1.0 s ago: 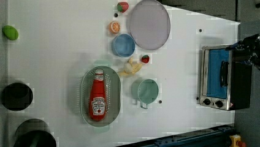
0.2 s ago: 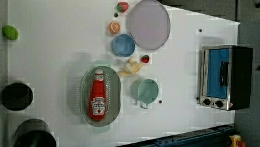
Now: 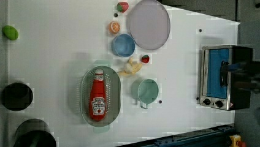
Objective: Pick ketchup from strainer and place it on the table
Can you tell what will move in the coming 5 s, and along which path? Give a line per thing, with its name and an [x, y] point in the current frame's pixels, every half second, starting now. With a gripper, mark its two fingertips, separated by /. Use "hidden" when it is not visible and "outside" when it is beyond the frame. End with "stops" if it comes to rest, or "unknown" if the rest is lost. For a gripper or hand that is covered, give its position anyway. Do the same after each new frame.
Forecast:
red ketchup bottle: [98, 97] [98, 97] [98, 97] [98, 97] [98, 97] [97, 97] [95, 101] [114, 93] [141, 80] [167, 67] [196, 61]
black robot gripper: [224, 68]/[234, 85] [140, 90]/[145, 87] [114, 95]/[118, 96] [99, 98]/[101, 101] [93, 99]/[92, 101] [92, 98]/[89, 98] [91, 100]/[88, 100] [111, 91]/[109, 92] [136, 77]/[138, 80] [162, 63]/[166, 68] [189, 59]/[194, 62]

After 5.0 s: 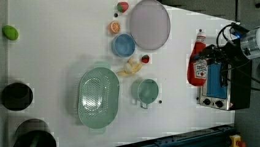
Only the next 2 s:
red ketchup bottle: [198, 61] [193, 67] [176, 76] [166, 73] [163, 72]
black robot gripper: [191, 59]/[196, 61] [188, 65]/[192, 67] [172, 74]/[177, 74] [177, 70]/[189, 75] [195, 58]/[208, 65]

